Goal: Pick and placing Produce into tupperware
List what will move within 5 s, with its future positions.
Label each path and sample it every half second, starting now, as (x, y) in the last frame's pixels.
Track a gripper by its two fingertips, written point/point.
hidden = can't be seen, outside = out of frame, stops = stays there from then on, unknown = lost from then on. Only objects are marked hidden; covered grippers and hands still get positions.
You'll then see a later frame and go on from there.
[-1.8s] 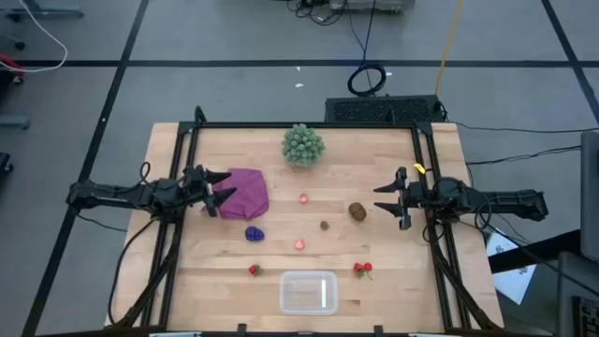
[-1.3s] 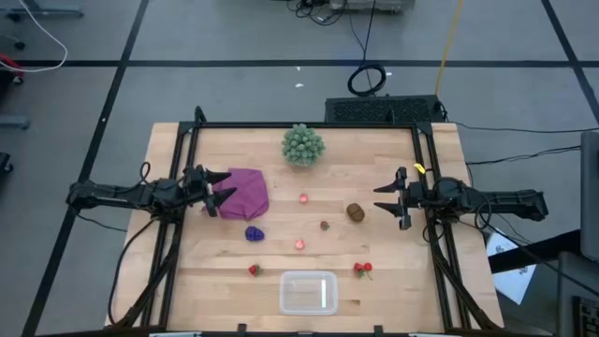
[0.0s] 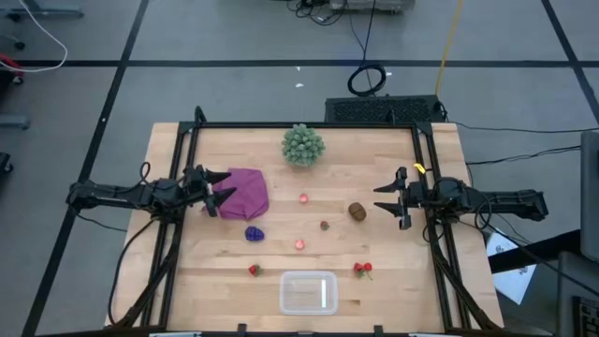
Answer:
robot's left gripper: (232, 175)/(237, 189) (232, 175)/(237, 188) (228, 167)/(233, 182) (199, 151)/(205, 167) (196, 153)/(203, 168) stops
robot's right gripper: (372, 205)/(372, 193) (375, 200)/(375, 189) (386, 192)/(385, 179) (385, 163)/(387, 147) (362, 145)/(365, 132) (370, 155)/(373, 142) (357, 168)/(362, 157) (358, 181)/(364, 170) (355, 195)/(361, 182) (345, 200)/(351, 186) (333, 200)/(340, 187)

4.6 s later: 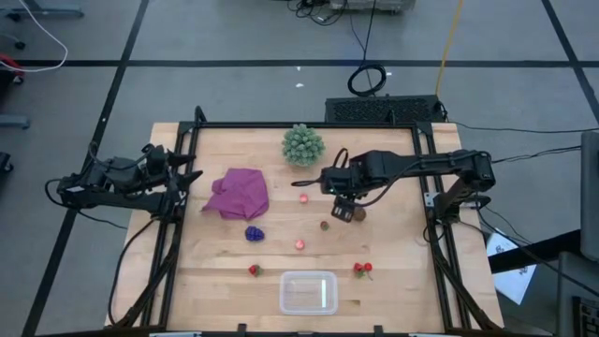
robot's right gripper: (340, 200)/(346, 186) (335, 202)/(343, 190) (351, 206)/(361, 196) (353, 215)/(364, 200) (351, 217)/(363, 202) (350, 217)/(361, 202) stops

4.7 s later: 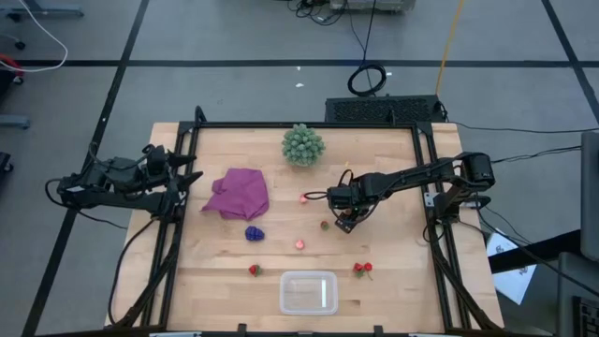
brown kiwi: (357, 212) (357, 212) (357, 212) hidden hidden hidden hidden hidden (322, 234) (319, 244) (315, 261)
robot's right gripper: (348, 219)/(359, 205) (348, 221)/(359, 207) (350, 222)/(361, 209) (347, 223)/(358, 210) (347, 222)/(357, 210) (348, 221)/(356, 211) (334, 215)/(342, 205) (319, 242)/(322, 230) (318, 244)/(320, 230) (318, 251)/(318, 236) (312, 275)/(310, 256)

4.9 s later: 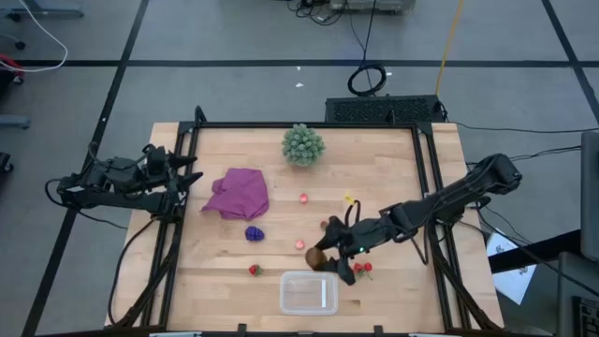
brown kiwi: (315, 258) (311, 270) (309, 279) (310, 285) hidden hidden hidden hidden hidden hidden hidden
robot's left gripper: (198, 158)/(204, 173) (203, 161)/(210, 175) (213, 167)/(221, 182) stops
robot's right gripper: (313, 270)/(311, 253) (309, 278)/(308, 258) (305, 290)/(309, 273) (307, 296)/(313, 281) (308, 292)/(316, 278) (310, 291)/(318, 278) (309, 301)/(317, 288) (309, 305)/(316, 292) (313, 301)/(320, 287) stops

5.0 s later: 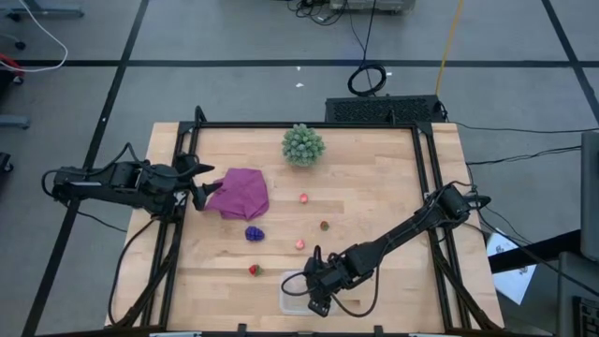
robot's right gripper: (313, 299)/(319, 285) (313, 301)/(319, 287) (314, 304)/(318, 289) (314, 307)/(319, 292) (314, 308)/(319, 294) (313, 308)/(317, 293) (311, 307)/(315, 293) (312, 307)/(316, 292) (312, 308)/(315, 291) (304, 308)/(307, 291) (293, 305)/(293, 287)

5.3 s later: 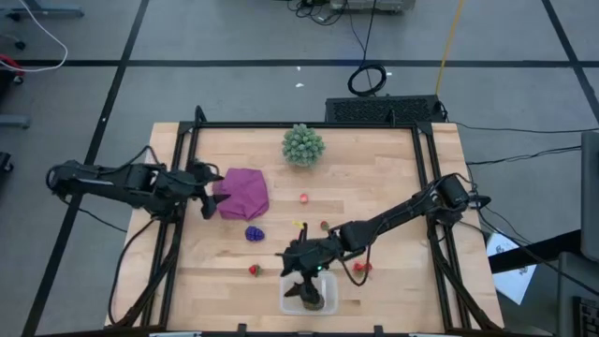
purple grape bunch: (255, 233) (255, 233) (255, 233) (255, 233) (255, 233) (256, 231) (256, 230) (258, 230) (261, 230) (266, 234) (274, 243)
robot's left gripper: (226, 180)/(232, 196) (244, 210)/(247, 229) (246, 219)/(248, 238) (251, 221)/(252, 240) (254, 224)/(253, 243) (258, 220)/(258, 238) (257, 220)/(258, 237) (259, 223)/(259, 236) (262, 223)/(262, 237) (267, 226)/(266, 241) (275, 235)/(274, 251)
robot's right gripper: (283, 293)/(281, 275) (273, 249)/(270, 229) (271, 231)/(270, 210) (271, 230)/(270, 209) (270, 228)/(270, 207) (269, 227)/(269, 206) (263, 222)/(262, 200) (264, 215)/(263, 191) (276, 175)/(283, 151) (312, 140)/(324, 121) (337, 138)/(349, 121)

